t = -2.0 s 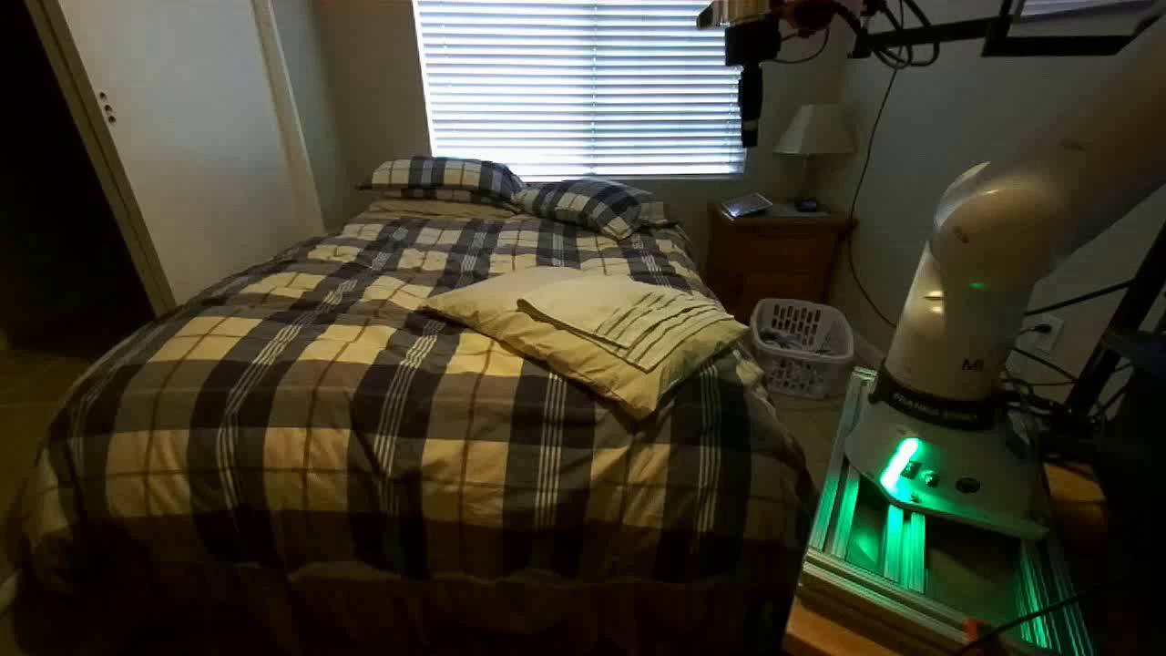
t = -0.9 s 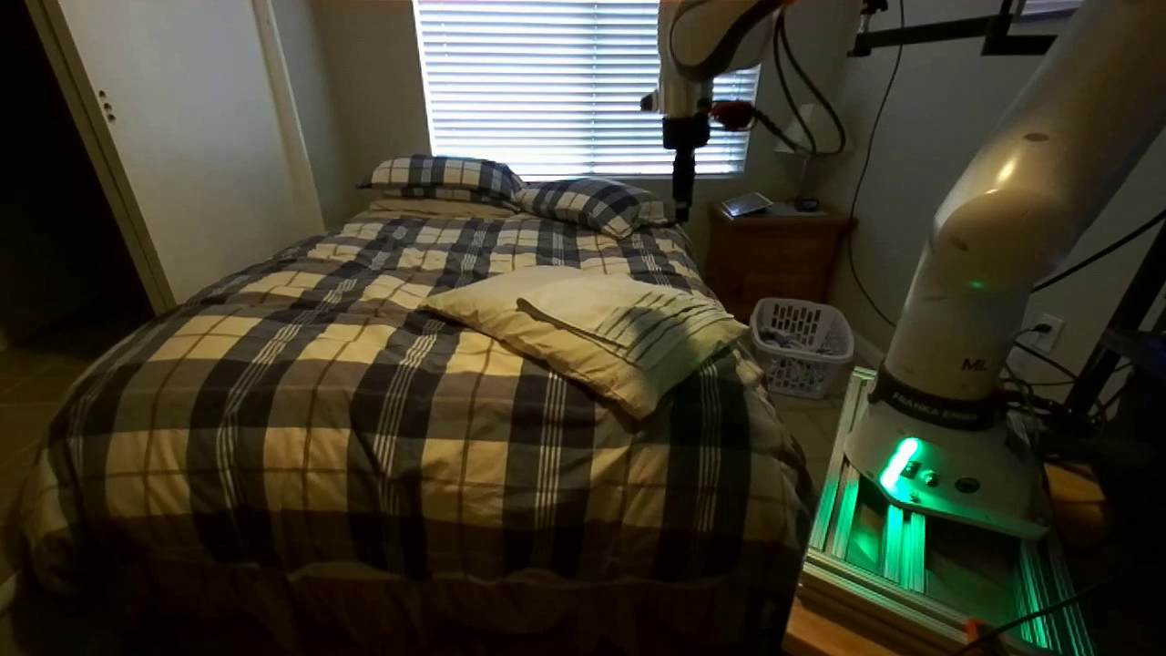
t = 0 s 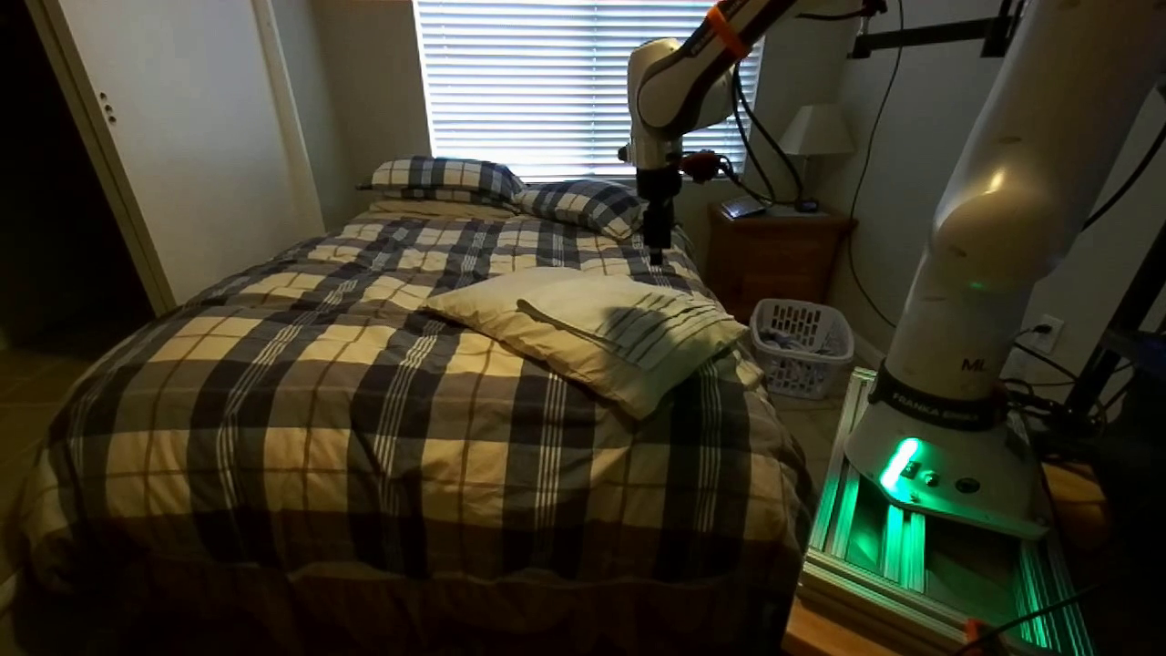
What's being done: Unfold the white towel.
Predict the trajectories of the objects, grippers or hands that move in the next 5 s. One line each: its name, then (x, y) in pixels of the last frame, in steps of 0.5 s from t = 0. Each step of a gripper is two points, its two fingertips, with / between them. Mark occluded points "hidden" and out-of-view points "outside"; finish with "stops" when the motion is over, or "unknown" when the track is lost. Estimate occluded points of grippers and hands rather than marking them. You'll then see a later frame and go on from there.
gripper: (666, 247)/(657, 263) (659, 269)/(642, 288) (662, 281)/(649, 308) (647, 281)/(633, 306) (662, 290)/(642, 310) (665, 293)/(644, 307) (628, 328)/(606, 341) (615, 350)/(592, 361) (617, 342)/(600, 351) (617, 337)/(609, 342) (625, 334)/(607, 346)

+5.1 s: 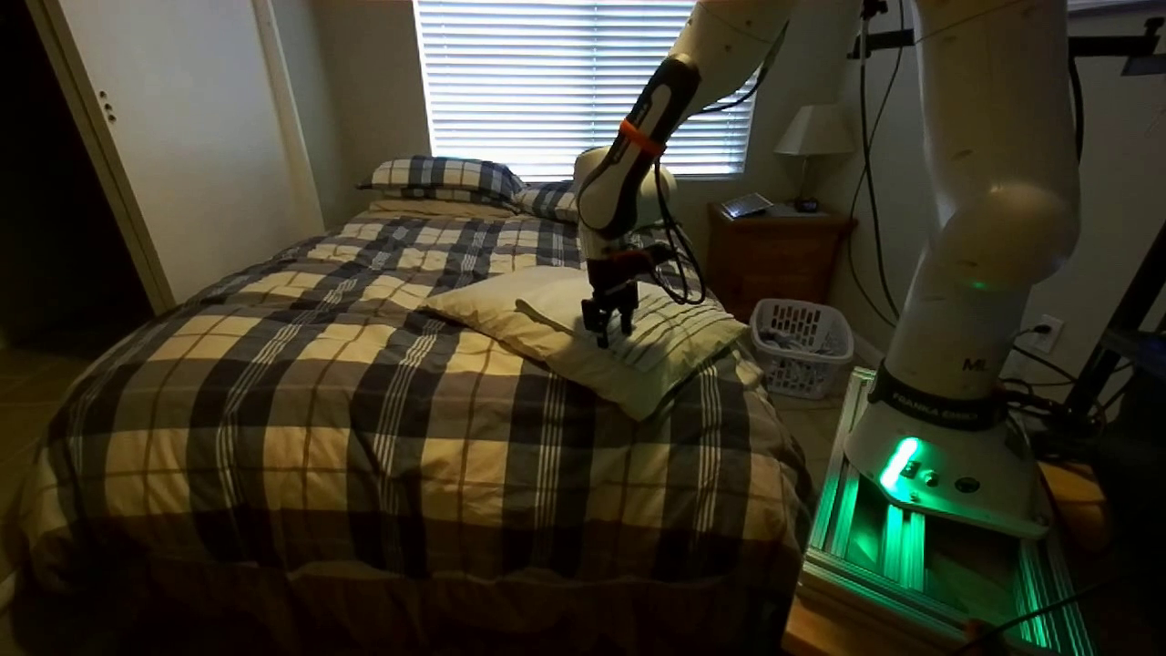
white towel with dark stripes: (629, 317) (629, 320) (629, 321) (628, 317) (627, 315) (626, 315) (621, 310) (618, 308) (616, 306) (610, 303) (601, 300)
gripper: (627, 333)/(605, 347) (627, 343)/(615, 353) (624, 345)/(621, 346) (622, 328)/(621, 330) (617, 317)/(615, 319) (620, 307)/(619, 308) (599, 265)/(599, 266) (568, 251)/(567, 252) (568, 246)/(567, 247) (550, 221)/(549, 223) (522, 203)/(522, 205)

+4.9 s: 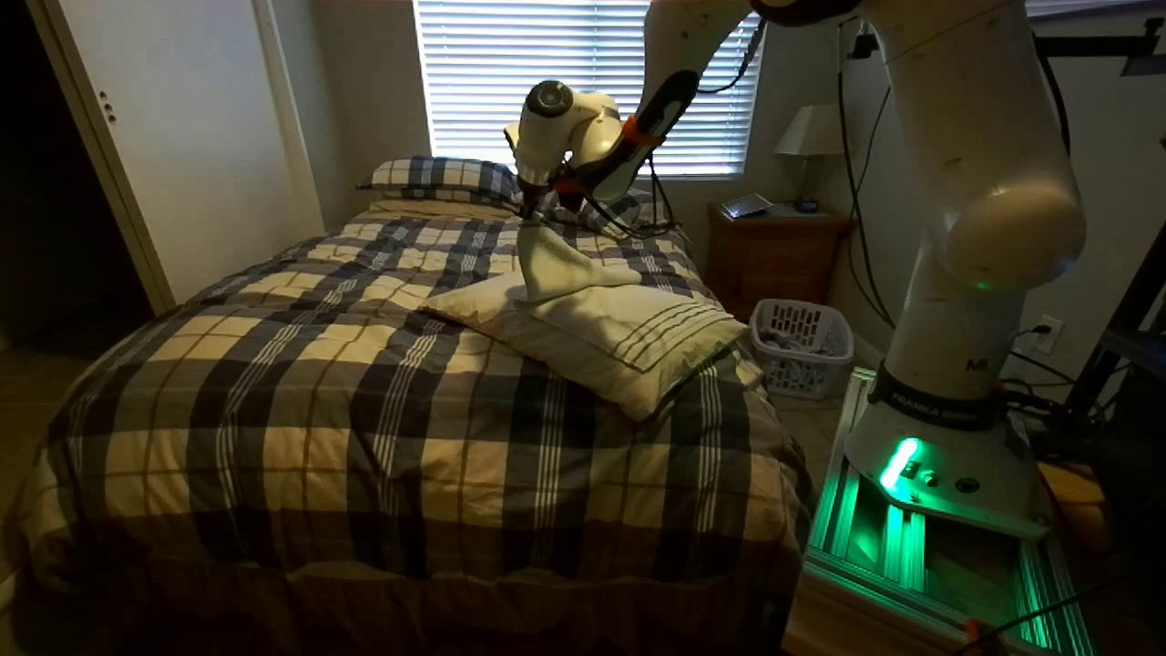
gripper: (528, 211)/(528, 213) (506, 203)/(506, 204) (492, 203)/(492, 204) (480, 196)/(479, 198) (479, 194)/(475, 202) (475, 164)/(459, 186) (494, 162)/(468, 185) (543, 182)/(513, 198) (583, 204)/(551, 215) (604, 219)/(575, 230) (620, 212)/(594, 227)

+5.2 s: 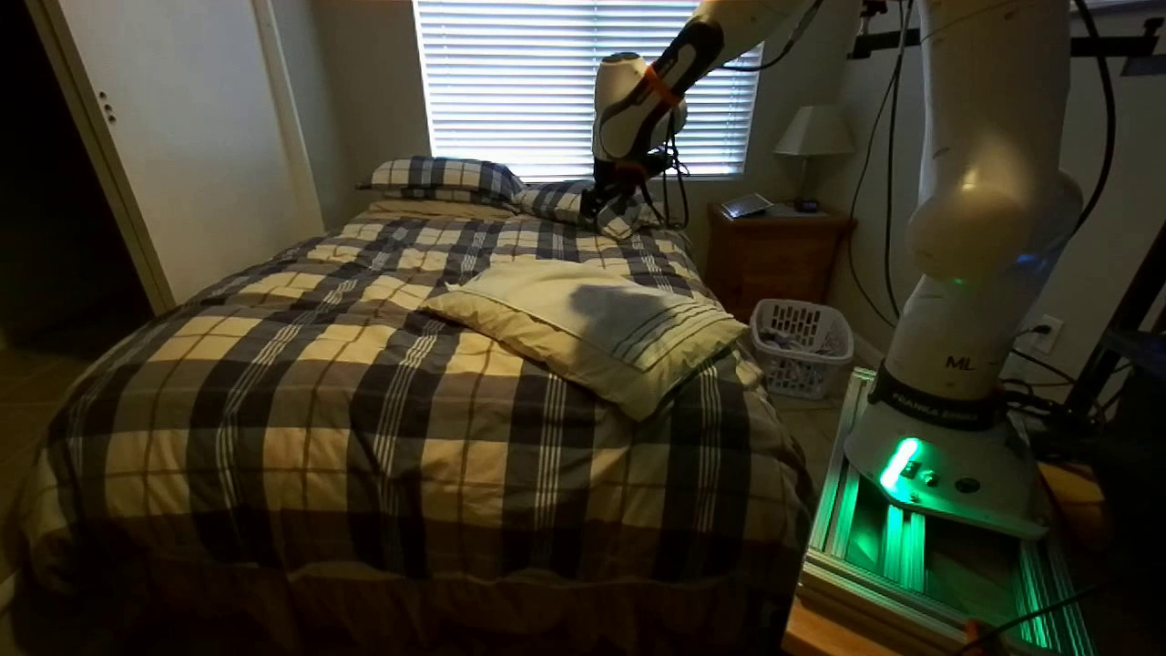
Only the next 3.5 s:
gripper: (620, 212)/(594, 227) (626, 207)/(597, 218) (623, 208)/(598, 218) (619, 219)/(595, 225) (616, 229)/(592, 232) (610, 228)/(585, 228) (619, 215)/(590, 216) (645, 196)/(614, 199)

